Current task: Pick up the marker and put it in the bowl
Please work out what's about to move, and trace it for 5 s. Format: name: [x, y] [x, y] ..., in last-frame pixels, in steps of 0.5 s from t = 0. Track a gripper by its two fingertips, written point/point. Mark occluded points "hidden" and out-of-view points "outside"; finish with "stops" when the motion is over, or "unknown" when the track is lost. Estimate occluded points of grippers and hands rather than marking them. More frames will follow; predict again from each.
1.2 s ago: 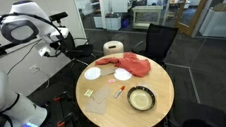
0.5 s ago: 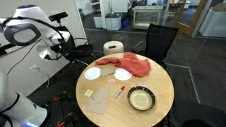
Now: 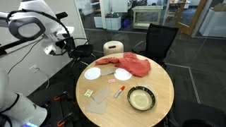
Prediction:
gripper: [80, 61]/[74, 56] [92, 67]/[84, 62] [103, 74]/[94, 70] [106, 77]/[98, 73] [107, 79]/[99, 74] [112, 85]/[103, 79] [116, 88]/[107, 83] [119, 87]/[111, 83] [122, 89]/[114, 84] [123, 91]/[115, 86] [124, 93]/[117, 88]

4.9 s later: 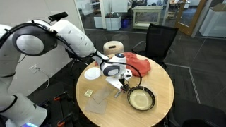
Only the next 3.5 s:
grey marker with red cap: [120, 92] [120, 92] [120, 90] [125, 85] [130, 80] [136, 85] [139, 90] [141, 95]
gripper: [124, 92]/[116, 87] [123, 92]/[119, 90] [122, 90]/[120, 89] [125, 82]/[124, 81] [134, 79]/[132, 78] [138, 87]/[137, 85] [140, 93]/[140, 90] [142, 94]/[142, 91]

